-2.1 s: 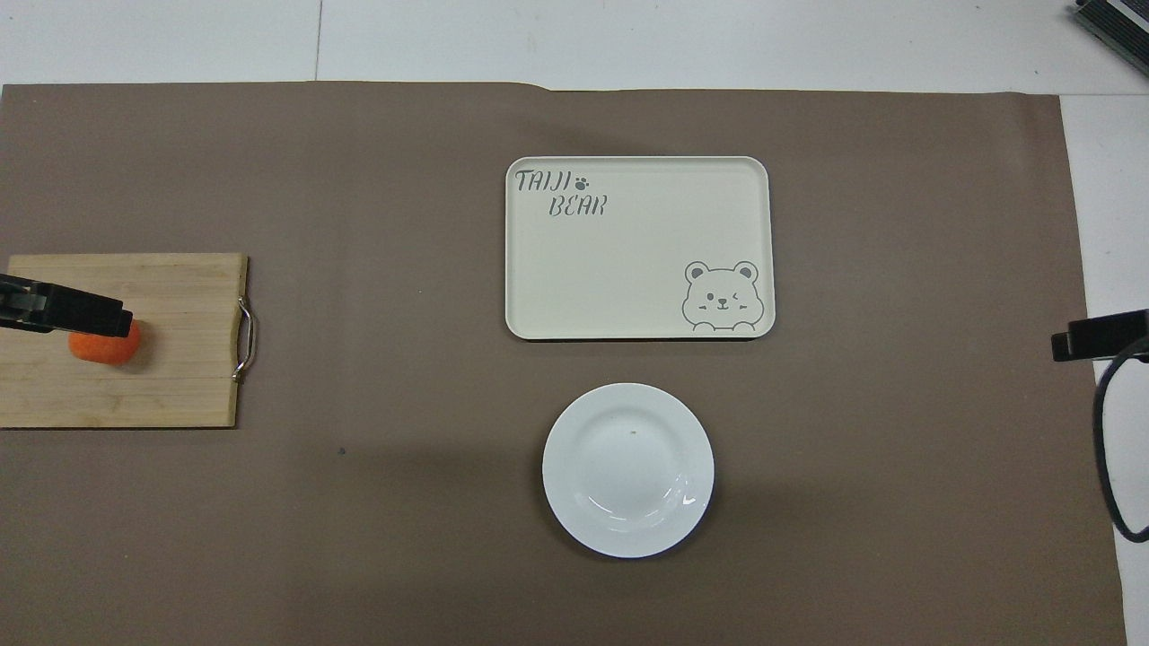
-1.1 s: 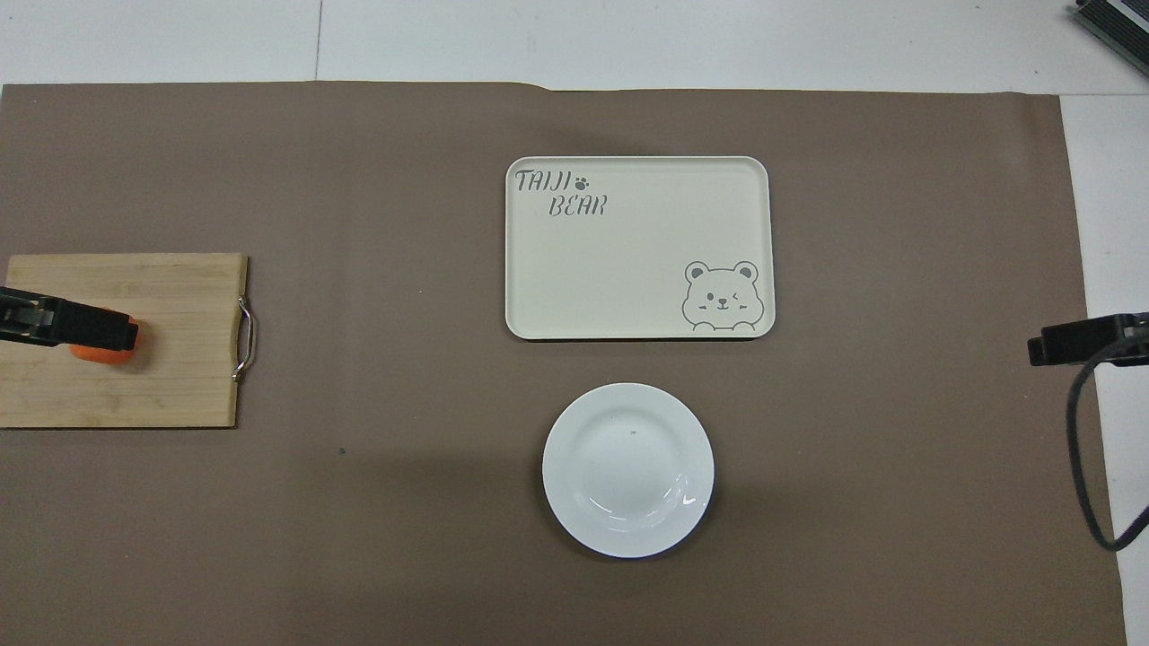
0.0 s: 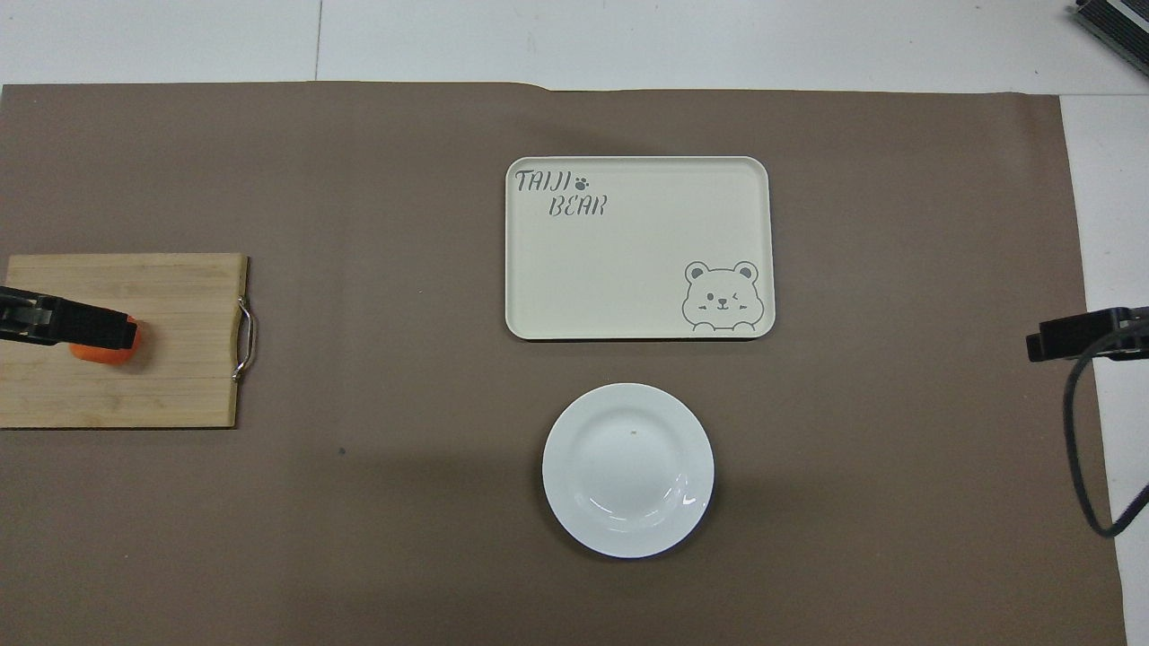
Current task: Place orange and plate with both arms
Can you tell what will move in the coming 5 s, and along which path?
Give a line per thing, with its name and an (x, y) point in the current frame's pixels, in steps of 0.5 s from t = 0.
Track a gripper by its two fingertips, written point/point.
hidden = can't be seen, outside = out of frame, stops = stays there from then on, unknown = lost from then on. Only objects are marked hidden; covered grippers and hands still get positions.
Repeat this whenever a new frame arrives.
orange: (106, 336) (106, 336) (106, 336) (106, 336) (106, 336) (106, 336) (106, 330) (159, 299) (327, 320) (491, 402) (608, 492)
robot's left gripper: (120, 333)/(15, 320) (120, 334)/(20, 322) (107, 331)/(14, 318) (95, 337)/(12, 322) (106, 343)/(34, 327) (124, 346)/(59, 331) (127, 341)/(76, 329) (180, 302)/(127, 282) (355, 322)/(302, 304) (518, 406)/(470, 386) (628, 498)/(580, 475)
robot's right gripper: (1142, 345)/(1038, 348) (1137, 344)/(1033, 346) (1133, 346)/(1029, 348) (1125, 351)/(1023, 353) (1104, 347)/(1006, 348) (997, 353)/(915, 356) (891, 392)/(822, 395) (806, 419)/(749, 417) (765, 438)/(717, 442) (751, 453)/(709, 460) (736, 461)/(700, 469)

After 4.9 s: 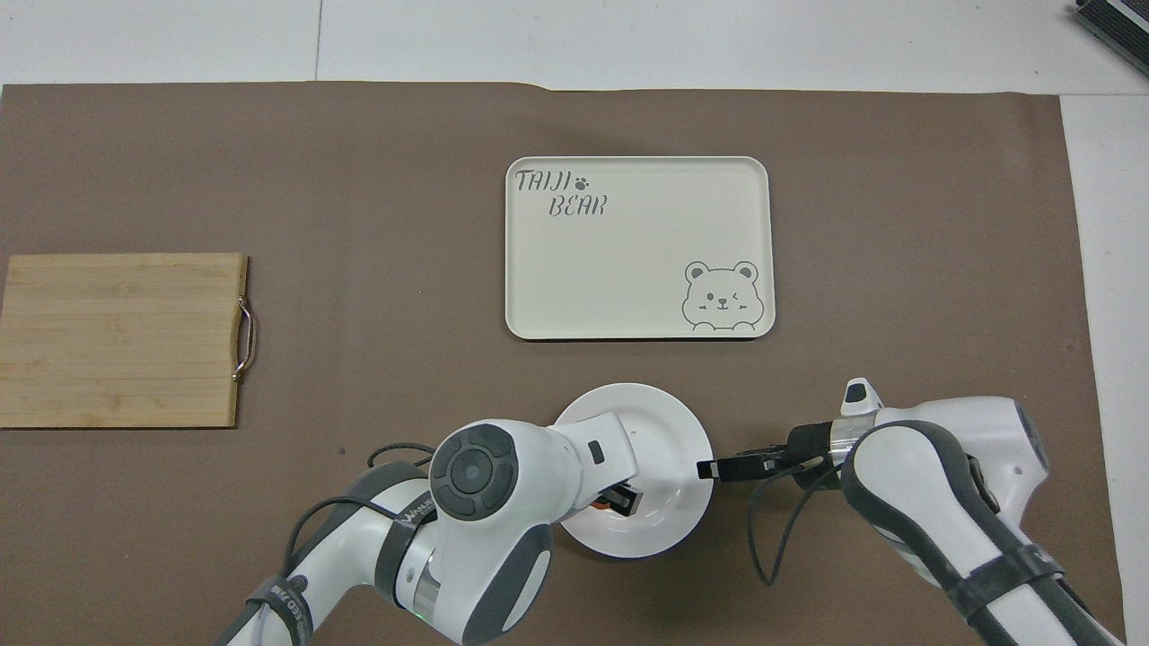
orange: (603, 488) (635, 507) (656, 494) (662, 482) (655, 493) (632, 489) (619, 506) (605, 503) (564, 457) (590, 392) (626, 330)
white plate: (628, 470) (628, 470) (628, 470) (628, 470) (626, 470) (622, 471) (617, 472) (614, 471) (611, 446) (636, 401) (669, 328)
robot's left gripper: (621, 488)/(573, 466) (642, 506)/(588, 480) (578, 456)/(512, 433) (405, 357)/(331, 333) (226, 301)/(138, 274) (143, 295)/(47, 268) (143, 296)/(48, 268) (143, 301)/(48, 272) (144, 304)/(49, 275) (146, 307)/(49, 286) (150, 305)/(51, 294)
robot's right gripper: (737, 461)/(700, 469) (735, 463)/(699, 470) (733, 466)/(696, 474) (726, 474)/(689, 484) (711, 478)/(678, 486) (698, 483)/(684, 486) (691, 483)/(688, 483) (688, 479)/(686, 480) (686, 456)/(684, 456) (717, 417)/(716, 417) (750, 354)/(749, 353)

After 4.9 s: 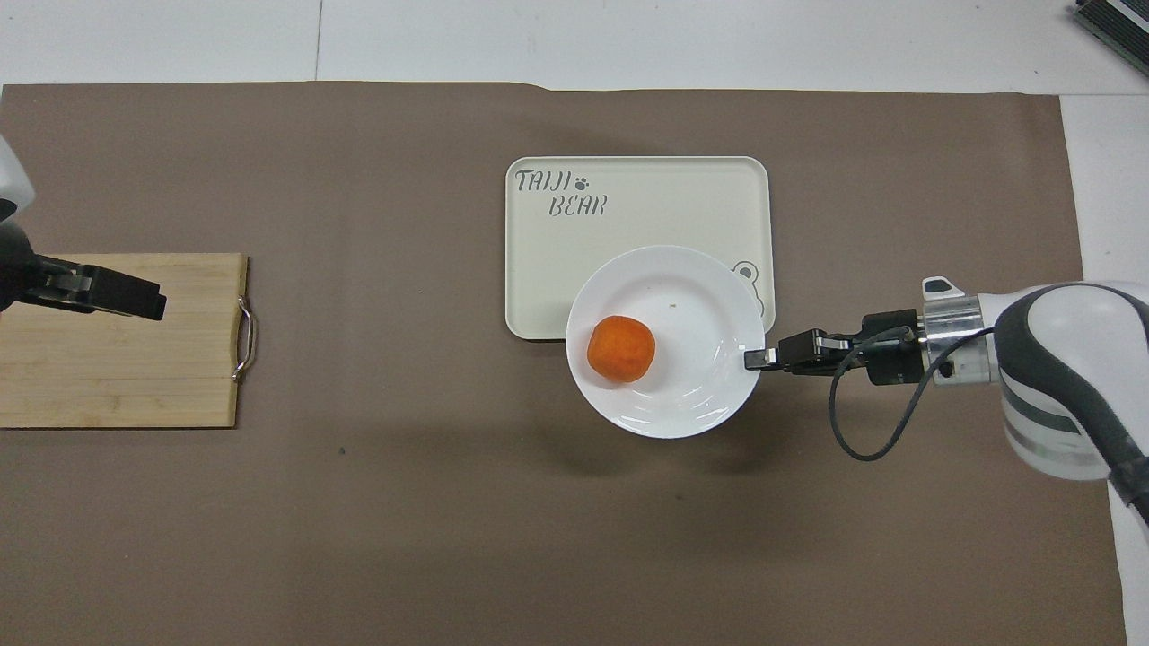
orange: (621, 348) (660, 207) (626, 182) (604, 231) (614, 222) (611, 228) stops
white plate: (666, 341) (689, 242) (644, 221) (638, 233) (637, 249) (638, 257) stops
robot's right gripper: (746, 363)/(745, 362) (764, 271)/(764, 270) (714, 247)/(713, 245) (703, 255)/(702, 253) (705, 272)/(704, 271) (706, 281)/(702, 278) (748, 283)/(720, 270) (850, 252)/(797, 245) (947, 245)/(875, 242) (1032, 277)/(950, 270) (1106, 313)/(1012, 306)

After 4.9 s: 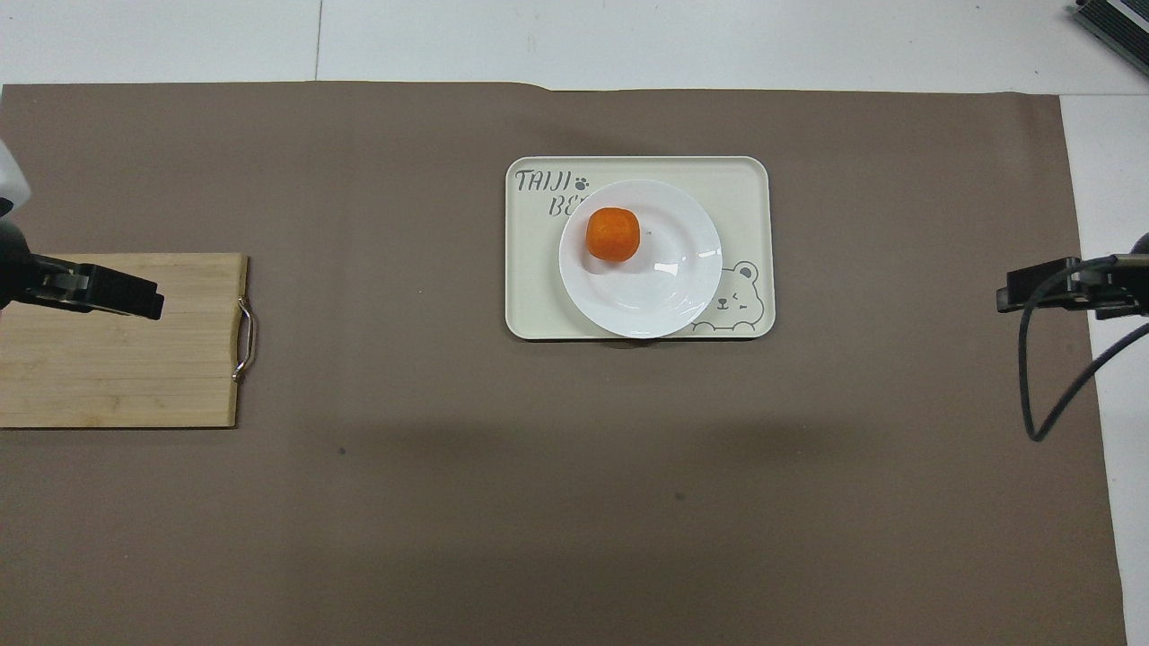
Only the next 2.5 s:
robot's left gripper: (149, 305)/(49, 294) (149, 305)/(49, 294) (149, 310)/(48, 299) (129, 342)/(18, 345) (119, 364)/(4, 361) (117, 362)/(2, 359)
robot's right gripper: (1099, 308)/(1006, 301) outside/(1051, 338) outside/(1070, 359) outside/(1068, 360) stops

